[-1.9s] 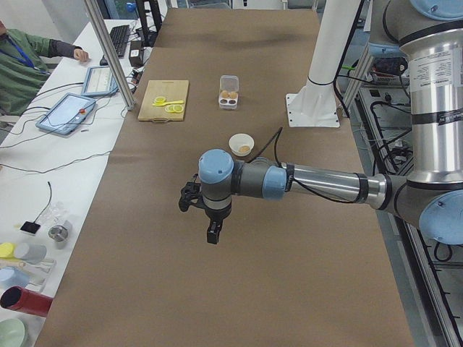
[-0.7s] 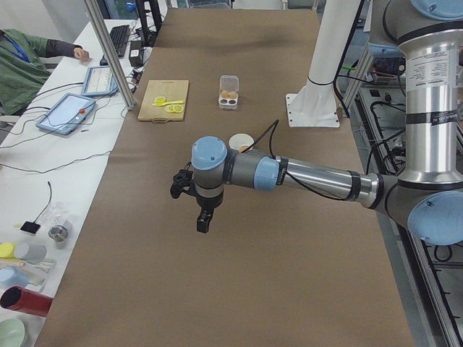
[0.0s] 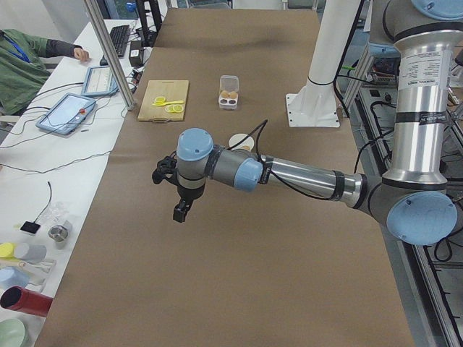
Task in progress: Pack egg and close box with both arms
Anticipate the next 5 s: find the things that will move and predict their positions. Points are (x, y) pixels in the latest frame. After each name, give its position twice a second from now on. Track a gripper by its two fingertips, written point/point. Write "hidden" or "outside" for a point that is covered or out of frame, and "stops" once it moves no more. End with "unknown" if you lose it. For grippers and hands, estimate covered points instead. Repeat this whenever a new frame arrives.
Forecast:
robot's left gripper: (182, 219)/(195, 198) (178, 199)/(193, 179) (192, 165)/(201, 146) (213, 149)/(213, 130) (229, 146)/(225, 130) (242, 147)/(237, 132) (246, 147)/(241, 135) (246, 151)/(242, 139) stops
robot's right gripper: (230, 6)/outside (227, 10)/(222, 5) (224, 21)/(221, 16) (224, 31)/(224, 26) stops

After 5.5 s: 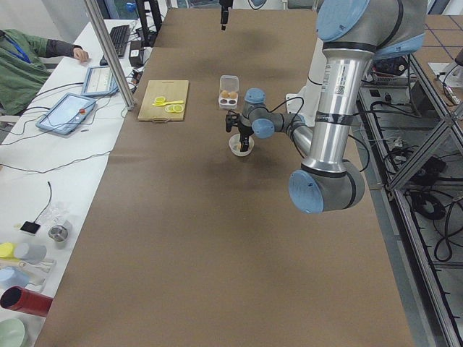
brown egg: (245, 149) (236, 135) (228, 120) (220, 106) (219, 101) (217, 96) (217, 92) (223, 93) (228, 93) (230, 94) (231, 97)
robot's left gripper: (242, 153)/(242, 142) (242, 150)/(241, 143) (230, 140)/(230, 133) (219, 112)/(221, 104) (212, 89)/(216, 82) (211, 91)/(216, 85) (215, 94)/(220, 89) (222, 94)/(228, 89) (227, 95)/(232, 90) stops

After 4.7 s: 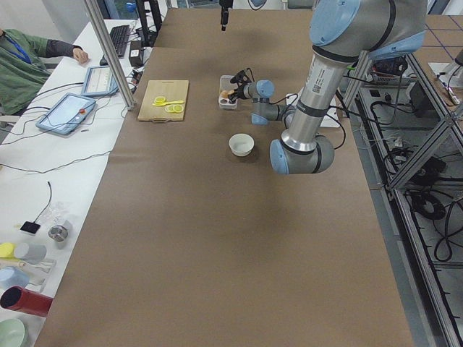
robot's left gripper: (229, 96)/(235, 91) (230, 95)/(236, 90) (230, 95)/(237, 88) (229, 88)/(237, 81) (218, 87)/(227, 78) (200, 105)/(209, 91) (183, 139)/(193, 124) (163, 181)/(180, 165) (165, 193)/(181, 176) (170, 201)/(186, 182) (195, 242)/(202, 217)
robot's right gripper: (224, 34)/(223, 29) (224, 34)/(223, 29) (224, 34)/(223, 29) (224, 34)/(224, 29) (224, 37)/(223, 32) (224, 49)/(225, 44) (230, 63)/(230, 62) (239, 75)/(239, 75) (236, 85)/(236, 85) (233, 84)/(233, 84) (224, 73)/(224, 73)

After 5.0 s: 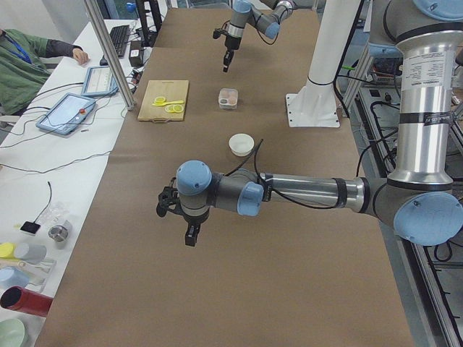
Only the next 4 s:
robot's left gripper: (193, 240)/(201, 215) (215, 263)/(218, 236) (229, 262)/(229, 236) (233, 253)/(232, 227) stops
robot's right gripper: (225, 74)/(225, 74) (215, 59)/(216, 54) (210, 32)/(208, 25) (226, 15)/(223, 9) (238, 12)/(236, 5) (242, 11)/(240, 5) (244, 10)/(243, 4) stops

